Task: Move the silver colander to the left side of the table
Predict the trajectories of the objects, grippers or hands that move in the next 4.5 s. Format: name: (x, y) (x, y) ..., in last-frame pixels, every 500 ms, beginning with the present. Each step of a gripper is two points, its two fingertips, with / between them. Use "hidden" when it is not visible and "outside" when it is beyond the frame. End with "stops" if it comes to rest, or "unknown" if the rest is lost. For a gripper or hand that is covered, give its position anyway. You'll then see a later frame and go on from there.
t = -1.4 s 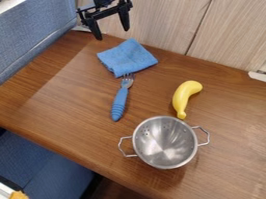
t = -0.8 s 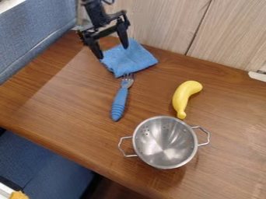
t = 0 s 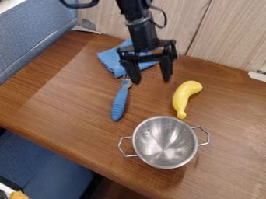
silver colander: (165, 143) (165, 143) (166, 144) (170, 146) (171, 138) (146, 117) (104, 86) (69, 62) (62, 68) (55, 75)
black robot gripper: (136, 84)/(167, 81) (141, 103)/(168, 103) (145, 123)/(168, 126) (151, 132)/(160, 135) (147, 129)/(155, 131) (121, 115)/(128, 115) (81, 93)/(87, 90) (47, 76)/(53, 72) (41, 85)/(49, 79) (34, 93)/(46, 86)

